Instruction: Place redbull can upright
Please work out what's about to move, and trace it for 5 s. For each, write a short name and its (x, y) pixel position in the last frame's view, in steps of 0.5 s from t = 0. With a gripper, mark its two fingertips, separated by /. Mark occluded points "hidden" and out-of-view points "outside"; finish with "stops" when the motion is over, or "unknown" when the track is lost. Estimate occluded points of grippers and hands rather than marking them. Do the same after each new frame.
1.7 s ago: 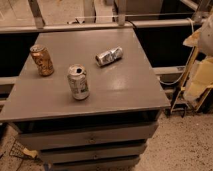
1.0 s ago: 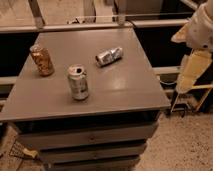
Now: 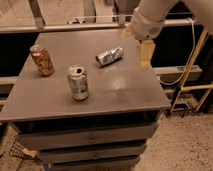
silver Red Bull can: (110, 56) (110, 56) (110, 56) (110, 56) (110, 56) (110, 56) (111, 57) (112, 58) (114, 53) (123, 49) (125, 45)
robot gripper with yellow fingers: (144, 68)/(122, 35) (133, 65)/(111, 35) (122, 62)/(100, 35) (116, 66)/(94, 41) (113, 69)/(93, 46) (114, 69)/(94, 47) (111, 68)/(99, 52) (109, 66)/(103, 55) (110, 61)/(105, 50) (116, 53)/(112, 45) (117, 48)/(113, 40)

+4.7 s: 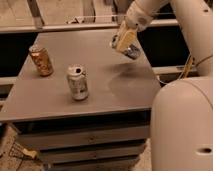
silver Red Bull can: (125, 47) (124, 44) (123, 40) (123, 38) (122, 41) (122, 44) (123, 46) (123, 51) (124, 53) stops
robot gripper with yellow fingers: (118, 51)/(114, 43) (117, 46)/(113, 38) (115, 41)/(111, 33) (114, 39)/(111, 31) (115, 41)/(114, 32) (115, 44)/(117, 34) (116, 45)/(119, 35) (118, 48)/(121, 40) (118, 49)/(122, 43) stops

